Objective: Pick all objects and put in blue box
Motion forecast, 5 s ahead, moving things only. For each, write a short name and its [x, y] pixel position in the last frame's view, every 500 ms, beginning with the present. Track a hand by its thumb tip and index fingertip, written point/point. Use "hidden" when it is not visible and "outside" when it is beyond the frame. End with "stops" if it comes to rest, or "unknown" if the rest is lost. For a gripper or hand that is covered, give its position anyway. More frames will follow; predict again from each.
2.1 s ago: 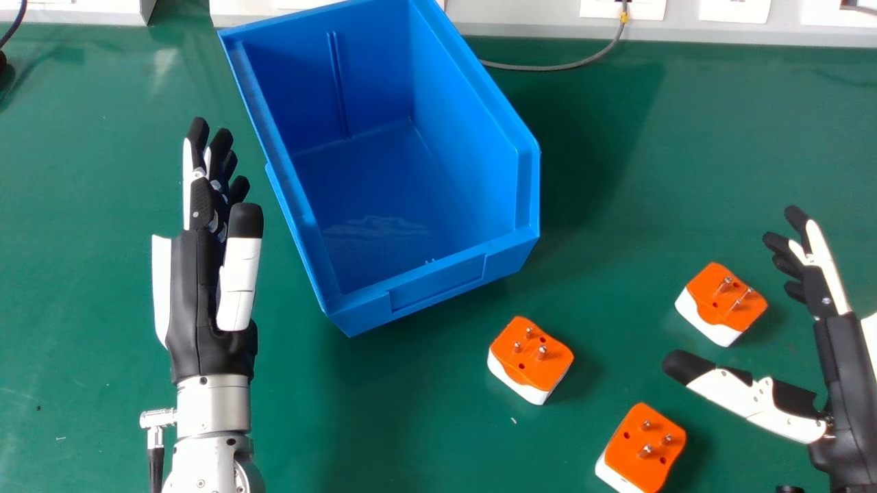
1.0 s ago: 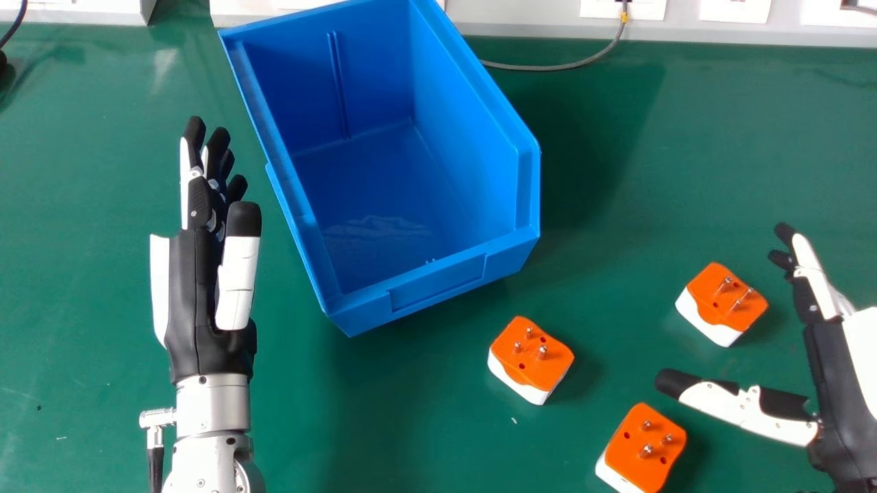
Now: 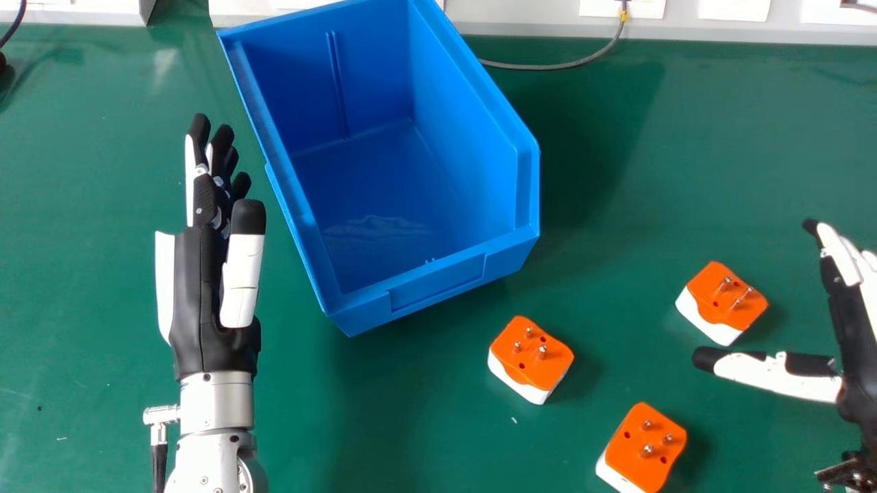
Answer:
right robot hand: [699, 357]/[809, 225] [697, 362]/[788, 237] [697, 359]/[778, 253] [686, 352]/[764, 252] [677, 339]/[750, 241] [686, 337]/[749, 248] [696, 336]/[754, 253] [695, 342]/[747, 256] [688, 337]/[733, 259] [682, 331]/[718, 263] [678, 322]/[717, 262]

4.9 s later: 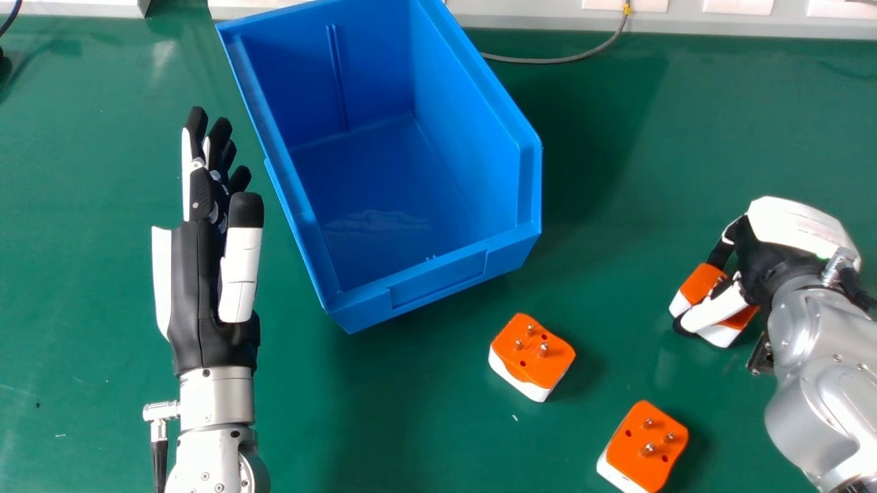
orange and white plug adapter: [714, 305] [721, 303] [732, 301] [732, 301] [726, 263] [710, 233] [699, 195] [680, 149] [649, 88] [601, 42] [550, 27]
right robot hand: [680, 326]/[711, 264] [683, 314]/[728, 257] [704, 314]/[730, 259] [704, 315]/[732, 257] [702, 279]/[730, 215] [687, 253]/[715, 180] [675, 221]/[703, 134] [653, 182]/[679, 82] [619, 124]/[662, 28] [574, 84]/[624, 0] [525, 71]/[570, 0]

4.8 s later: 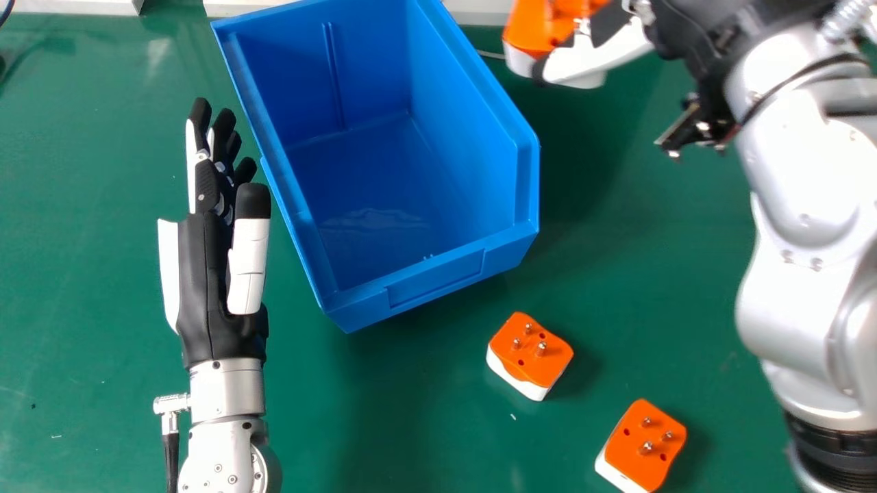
orange and white plug adapter: [562, 27] [533, 26] [515, 25] stops
right robot hand: [537, 71]/[582, 0] [507, 71]/[552, 0] [489, 71]/[534, 0] stops

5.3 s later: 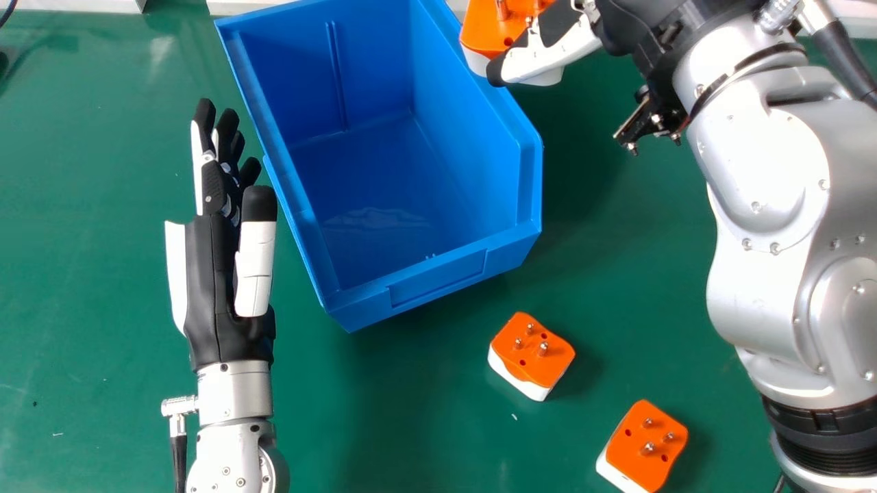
orange and white plug adapter: [518, 25] [518, 25] [518, 25] [669, 19] [674, 21] [493, 27] [426, 16] [411, 109] [404, 188] [412, 205] [420, 222]
right robot hand: [492, 73]/[537, 0] [492, 73]/[537, 0] [492, 73]/[537, 0] [639, 53]/[671, 0] [644, 55]/[677, 0] [469, 67]/[491, 0] [397, 45]/[404, 0] [361, 112]/[369, 35] [362, 196]/[355, 122] [381, 218]/[369, 149] [400, 240]/[383, 177]

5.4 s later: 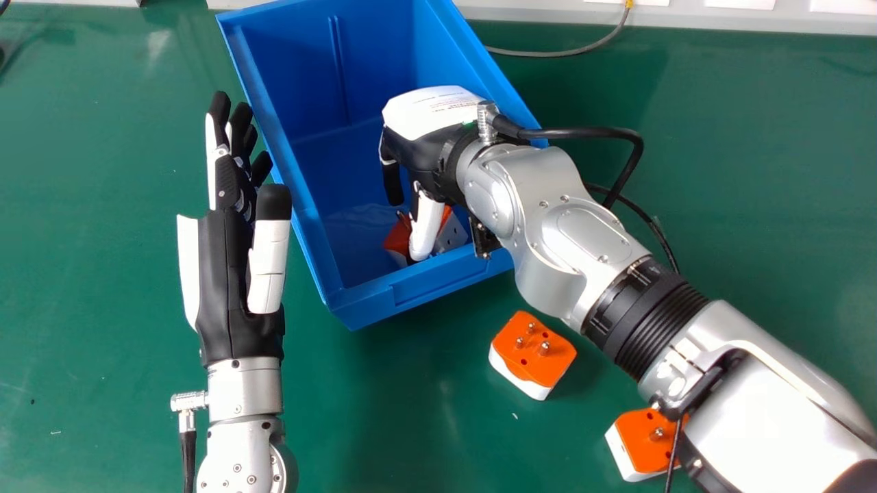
orange and white plug adapter: [426, 236] [431, 226] [436, 217] [437, 215] [437, 215] [437, 215] [438, 220] stops
left robot hand: [274, 189]/[221, 97] [275, 190]/[221, 98] [275, 190]/[221, 98] [275, 194]/[223, 100] [275, 200]/[223, 105] [278, 210]/[226, 114] [280, 219]/[230, 123] stops
right robot hand: [415, 257]/[395, 199] [395, 256]/[383, 151] [374, 255]/[372, 104] [361, 234]/[362, 51] [371, 211]/[428, 8] [505, 221]/[673, 0] [625, 280]/[805, 73] [649, 398]/[724, 184] [664, 462]/[659, 283] [674, 492]/[618, 358] [681, 492]/[619, 382]

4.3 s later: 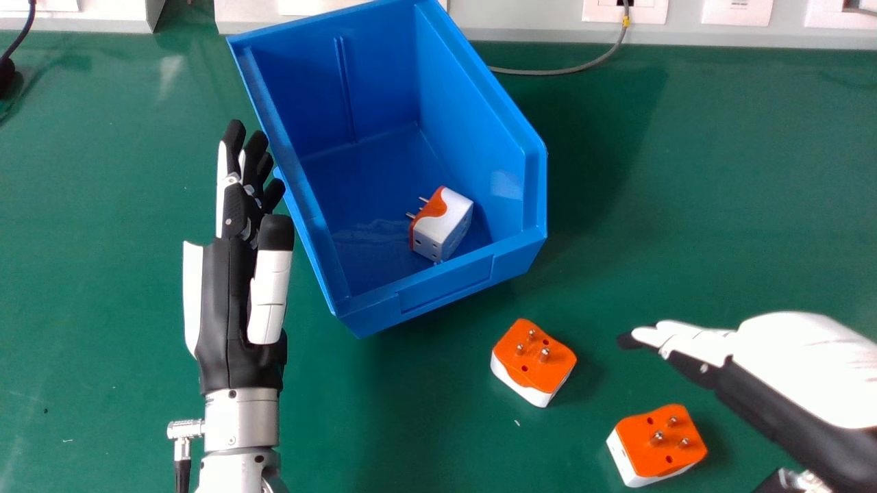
right robot hand: [671, 492]/[622, 341] [678, 492]/[612, 383] [684, 492]/[630, 380] [694, 492]/[647, 374] [676, 492]/[630, 394] [672, 492]/[628, 399] [674, 492]/[632, 398] [673, 492]/[633, 399] [669, 492]/[635, 406] [665, 492]/[643, 412] [663, 492]/[647, 415]

